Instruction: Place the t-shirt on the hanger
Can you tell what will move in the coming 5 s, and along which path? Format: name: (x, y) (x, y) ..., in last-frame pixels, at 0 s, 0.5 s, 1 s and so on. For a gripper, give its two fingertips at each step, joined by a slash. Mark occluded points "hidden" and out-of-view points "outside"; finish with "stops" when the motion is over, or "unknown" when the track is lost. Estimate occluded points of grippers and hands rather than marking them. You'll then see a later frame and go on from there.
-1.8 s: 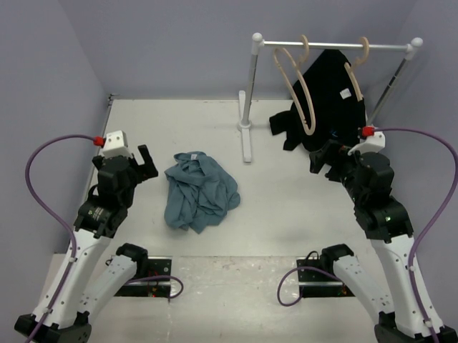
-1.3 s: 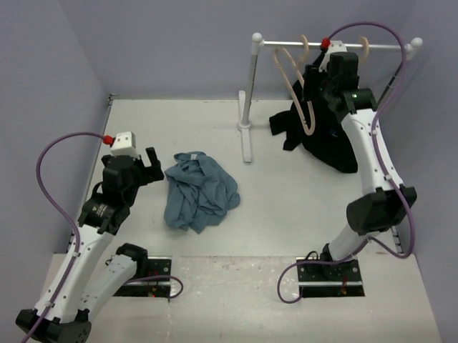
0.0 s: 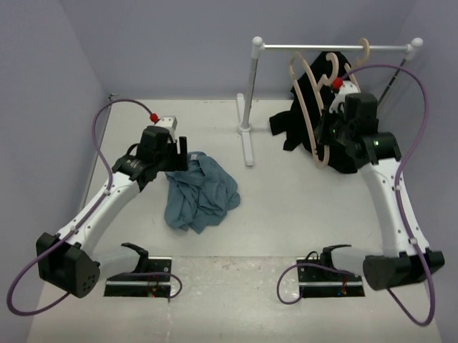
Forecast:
blue t-shirt: (200, 191) (201, 191) (216, 186) (227, 179) (216, 177) (217, 176) (216, 175) (192, 161) (178, 157) (184, 162) (189, 149)
beige plastic hanger: (312, 104) (322, 119) (309, 129) (288, 149) (255, 177) (244, 182) (240, 172) (223, 150) (219, 154) (224, 160) (226, 144)
robot's left gripper: (169, 160)/(188, 161) (181, 170)/(181, 170) (229, 124)/(229, 124) (171, 156)/(171, 156) (178, 124)/(178, 124) (184, 130)/(184, 130) (189, 131)/(189, 131) (177, 95)/(177, 95) (185, 117)/(185, 117) (186, 121)/(186, 121) (191, 107)/(191, 107)
robot's right gripper: (315, 132)/(316, 132) (326, 153)/(327, 153) (312, 165)/(313, 164) (297, 182)/(298, 182) (271, 211)/(271, 210) (266, 196)/(267, 196) (257, 195)/(258, 195) (227, 170)/(227, 170) (243, 198)/(244, 197) (243, 184)/(244, 183) (243, 161)/(244, 161)

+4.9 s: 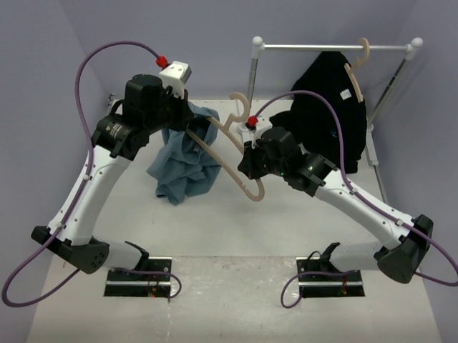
blue t-shirt: (186, 154) (196, 136) (202, 141) (203, 144) (203, 144) (199, 129) (200, 131) (210, 145) (213, 160) (211, 168) (210, 169)
beige plastic hanger: (223, 144) (235, 144) (243, 146) (248, 152) (247, 149) (227, 118) (218, 102) (234, 113) (250, 136) (254, 148) (250, 143)
robot's left gripper: (194, 115)/(194, 115) (186, 95)/(186, 95) (191, 100)/(191, 100) (192, 100)/(192, 100) (204, 107)/(204, 107) (207, 82)/(207, 82) (207, 111)/(207, 111) (155, 78)/(187, 81) (220, 100)/(228, 128) (227, 126)/(227, 134) (233, 139)/(233, 139)
robot's right gripper: (240, 167)/(241, 166) (248, 167)/(249, 167) (258, 169)/(259, 169) (262, 177)/(262, 177) (261, 170)/(262, 170) (233, 150)/(234, 150) (224, 127)/(225, 126) (246, 148)/(247, 148) (272, 157)/(272, 157) (278, 160)/(279, 159) (282, 158)/(283, 157)

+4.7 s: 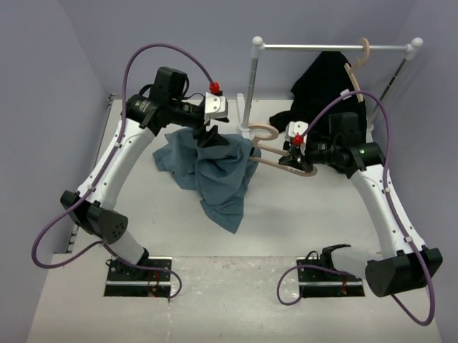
blue t-shirt: (211, 170) (210, 169) (199, 168) (200, 167) (202, 167) (218, 159) (232, 154) (242, 153) (249, 151) (246, 153) (240, 160)
beige plastic hanger: (255, 150) (246, 136) (228, 114) (228, 112) (227, 110) (232, 113) (239, 120) (244, 124) (249, 127) (251, 129) (252, 135)
robot's left gripper: (230, 123)/(229, 143) (228, 131)/(228, 131) (197, 126)/(197, 126) (205, 126)/(205, 126) (206, 124)/(206, 125) (201, 126)/(201, 126) (209, 133)/(209, 134) (212, 138)/(212, 138) (218, 140)/(218, 140) (228, 132)/(228, 132) (226, 142)/(226, 142)
robot's right gripper: (279, 162)/(279, 161) (276, 152)/(277, 147) (266, 136)/(282, 126) (224, 147)/(234, 150) (210, 155)/(214, 156) (265, 133)/(266, 133) (301, 112)/(301, 112) (315, 104)/(316, 105) (325, 97)/(326, 97) (274, 109)/(275, 109) (280, 122)/(298, 118)

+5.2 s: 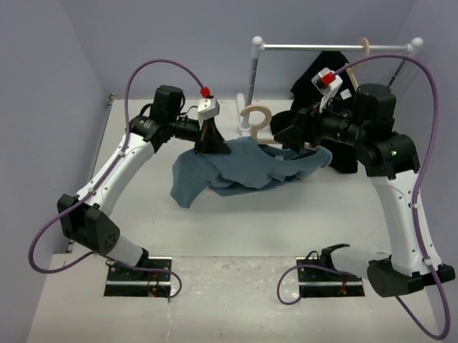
blue t-shirt: (242, 166) (251, 170) (257, 170) (278, 179) (272, 174) (260, 168) (260, 172) (266, 166) (266, 168) (263, 166) (251, 154)
beige plastic hanger: (255, 146) (260, 149) (268, 149) (285, 145) (281, 142) (274, 140) (268, 142) (276, 131) (274, 134) (271, 133) (265, 124)
robot's left gripper: (231, 150)/(231, 150) (233, 155)/(233, 155) (198, 116)/(212, 135) (196, 132)/(207, 143) (206, 135)/(206, 135) (163, 115)/(163, 115) (165, 118)/(167, 118) (194, 124)/(202, 136) (192, 117)/(203, 137) (211, 125)/(211, 125) (175, 105)/(175, 105)
robot's right gripper: (275, 136)/(291, 123) (256, 121)/(259, 115) (279, 116)/(279, 116) (298, 109)/(298, 108) (295, 106)/(295, 106) (297, 103)/(297, 103) (283, 111)/(284, 110) (294, 97)/(294, 96) (297, 105)/(297, 104) (292, 101)/(292, 100) (294, 97)/(295, 97)

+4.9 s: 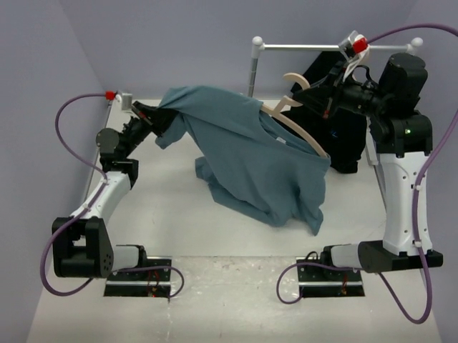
blue t-shirt: (250, 154) (252, 155) (254, 157) (250, 166) (247, 174) (246, 169) (244, 168) (243, 169) (240, 164) (233, 157) (226, 151)
beige plastic hanger: (265, 124) (266, 123) (268, 122) (257, 133) (248, 143) (245, 136) (241, 134) (239, 134) (236, 122) (232, 117) (229, 112)
robot's left gripper: (179, 106)/(179, 106) (175, 108)/(175, 108) (177, 65)/(194, 91) (237, 93)/(232, 113) (255, 121)/(248, 134) (256, 115)/(253, 128) (238, 103)/(240, 117) (253, 118)/(253, 119) (250, 104)/(250, 104) (231, 85)/(231, 85) (231, 92)/(231, 92)
robot's right gripper: (296, 94)/(296, 94) (293, 101)/(294, 101) (294, 97)/(294, 96) (279, 118)/(279, 117) (264, 117)/(265, 116) (258, 109)/(258, 108) (257, 111)/(257, 110) (254, 109)/(255, 108) (284, 115)/(302, 106) (280, 130)/(292, 134) (279, 106)/(288, 112)

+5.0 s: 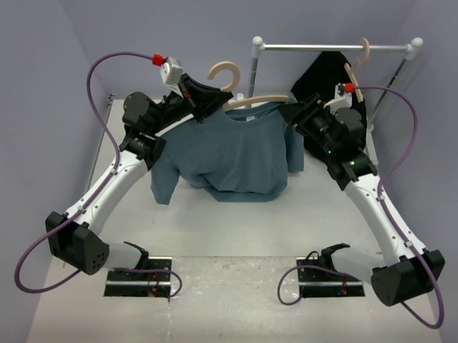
blue t-shirt: (226, 151) (226, 150) (226, 150) (226, 151) (226, 152) (229, 151) (231, 150) (228, 153) (221, 159) (224, 163) (229, 167)
beige plastic hanger: (229, 112) (230, 113) (231, 113) (232, 116) (231, 119) (227, 122) (224, 124) (222, 127) (221, 129) (227, 136) (234, 143)
robot's left gripper: (231, 92)/(231, 92) (232, 95)/(232, 95) (235, 94)/(235, 94) (236, 94)/(236, 94) (232, 99)/(232, 99) (229, 94)/(229, 94) (223, 94)/(223, 94) (224, 108)/(224, 108) (224, 112)/(224, 112) (233, 127)/(233, 127) (234, 102)/(234, 125)
robot's right gripper: (280, 107)/(287, 112) (285, 109)/(286, 109) (272, 104)/(273, 104) (230, 115)/(231, 115) (264, 126)/(282, 118) (275, 152)/(290, 143) (310, 118)/(311, 118) (307, 104)/(324, 97) (277, 106)/(297, 86) (235, 109)/(238, 94) (240, 100)/(240, 100)

